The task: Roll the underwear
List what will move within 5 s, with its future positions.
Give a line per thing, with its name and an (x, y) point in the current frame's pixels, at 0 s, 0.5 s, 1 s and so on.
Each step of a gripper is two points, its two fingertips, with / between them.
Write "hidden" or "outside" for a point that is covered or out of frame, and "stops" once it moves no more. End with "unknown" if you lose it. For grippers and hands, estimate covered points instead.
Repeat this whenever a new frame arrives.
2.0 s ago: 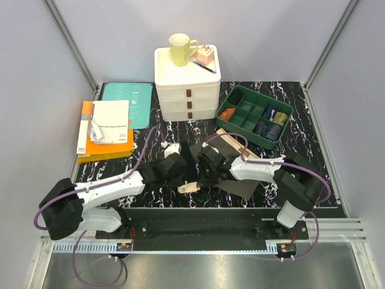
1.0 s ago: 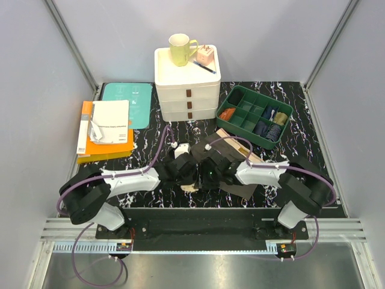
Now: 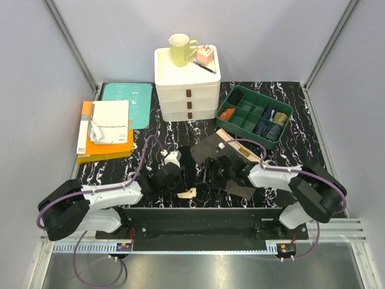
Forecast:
robot's left gripper: (188, 185)/(192, 185) (190, 185)/(192, 185) (191, 185)/(194, 185) (177, 174)/(187, 174) (159, 192)/(169, 188) (164, 191)/(165, 190) (177, 178)/(177, 178) (189, 180)/(189, 180) (190, 189)/(190, 189) stops
robot's right gripper: (196, 182)/(207, 186) (189, 181)/(199, 184) (192, 185)/(193, 185) (193, 185)/(193, 185) (192, 185)/(192, 185) (192, 185)/(192, 185) (192, 185)/(192, 185) (192, 185)/(192, 185) (192, 185)/(192, 185) (189, 182)/(194, 184) (185, 182)/(191, 183)

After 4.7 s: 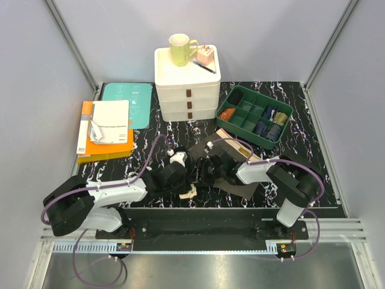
robot's left gripper: (190, 188)/(191, 188) (191, 188)/(192, 188) (183, 182)/(199, 185) (166, 179)/(179, 178) (166, 185)/(176, 183) (170, 186)/(178, 184) (177, 185)/(177, 185) stops
robot's right gripper: (187, 182)/(193, 184) (186, 182)/(191, 183) (192, 184)/(192, 184) (189, 183)/(189, 183) (188, 183)/(188, 183) (188, 183)/(188, 183) (187, 183)/(188, 183) (187, 174)/(198, 175) (179, 168)/(191, 167) (177, 169)/(189, 167) (177, 168)/(183, 167)

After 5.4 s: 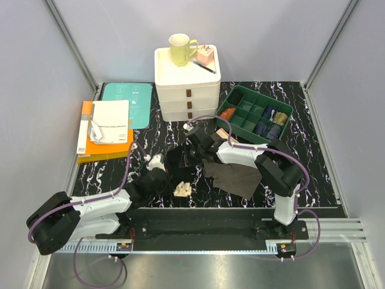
black underwear with cream waistband: (180, 169) (182, 169) (182, 169) (182, 169) (182, 169) (182, 169) (182, 169) (182, 172) (184, 181) (183, 187) (183, 189)
robot's left gripper: (177, 184)/(177, 184) (176, 185)/(176, 185) (164, 186)/(174, 182) (166, 186)/(178, 181) (171, 186)/(181, 181) (176, 187)/(184, 183) (180, 187)/(181, 186) (178, 189)/(178, 189) (178, 198)/(178, 198) (175, 202)/(175, 202) (174, 203)/(174, 203)
robot's right gripper: (181, 166)/(181, 166) (188, 167)/(188, 167) (189, 167)/(189, 167) (188, 167)/(188, 167) (188, 167)/(188, 167) (188, 167)/(188, 167) (188, 167)/(188, 167) (188, 164)/(195, 164) (190, 185)/(197, 178) (176, 213)/(180, 201) (170, 213)/(174, 201)

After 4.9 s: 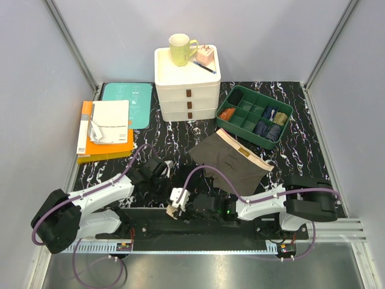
black underwear with cream waistband: (183, 189) (183, 190) (182, 191) (183, 189) (184, 185) (186, 182) (187, 178) (188, 174) (189, 172) (190, 171) (192, 170)
robot's left gripper: (174, 203)/(174, 203) (173, 203)/(173, 203) (171, 202)/(171, 202) (171, 200)/(171, 200) (169, 200)/(171, 199) (158, 185)/(169, 180) (156, 175)/(165, 171) (167, 176)/(176, 175) (173, 176)/(180, 176) (180, 178)/(181, 178) (183, 177)/(183, 177)
robot's right gripper: (173, 213)/(177, 200) (167, 217)/(170, 204) (165, 218)/(168, 206) (165, 211)/(168, 203) (167, 206)/(167, 206) (170, 197)/(170, 197) (175, 188)/(175, 188) (179, 183)/(179, 183) (181, 181)/(181, 181) (183, 180)/(183, 180) (185, 163)/(191, 165)

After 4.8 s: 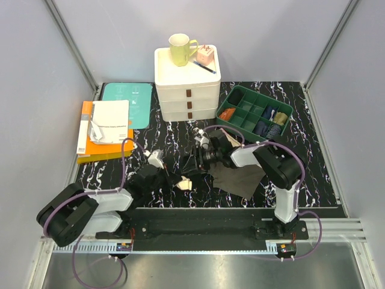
robot's left gripper: (181, 178)/(181, 178) (186, 176)/(186, 176) (187, 178)/(187, 178) (188, 179)/(188, 179) (177, 179)/(190, 176) (177, 183)/(189, 181) (177, 182)/(187, 181) (180, 180)/(187, 179) (185, 178)/(185, 178) (180, 181)/(181, 181) (180, 183)/(181, 183)
robot's right gripper: (183, 172)/(187, 174) (192, 165)/(201, 166) (194, 182)/(204, 184) (194, 183)/(200, 184) (197, 184)/(197, 184) (194, 182)/(194, 182) (194, 183)/(194, 183) (194, 183)/(194, 183) (196, 181)/(202, 181) (185, 187)/(192, 179) (180, 199)/(185, 190)

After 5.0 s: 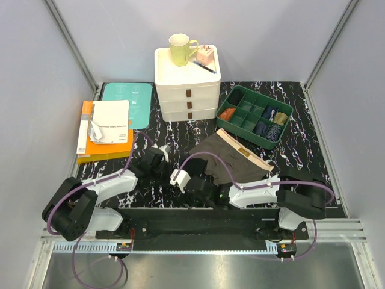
black underwear with cream waistband: (192, 172) (191, 170) (191, 170) (191, 171) (192, 173) (192, 174) (192, 174) (192, 175) (192, 175) (192, 176) (191, 180)
robot's left gripper: (180, 183)/(181, 183) (180, 181)/(180, 181) (180, 179)/(180, 179) (176, 183)/(184, 182) (180, 185)/(182, 184) (181, 184)/(183, 184) (181, 184)/(183, 184) (182, 184)/(183, 184) (182, 184)/(183, 184) (178, 183)/(185, 182) (159, 177)/(176, 172)
robot's right gripper: (180, 199)/(185, 189) (180, 195)/(185, 186) (184, 186)/(184, 186) (181, 192)/(181, 192) (182, 194)/(182, 194) (179, 197)/(184, 190) (178, 197)/(185, 187) (177, 196)/(184, 185) (179, 193)/(186, 184) (182, 187)/(182, 187) (181, 192)/(181, 192)

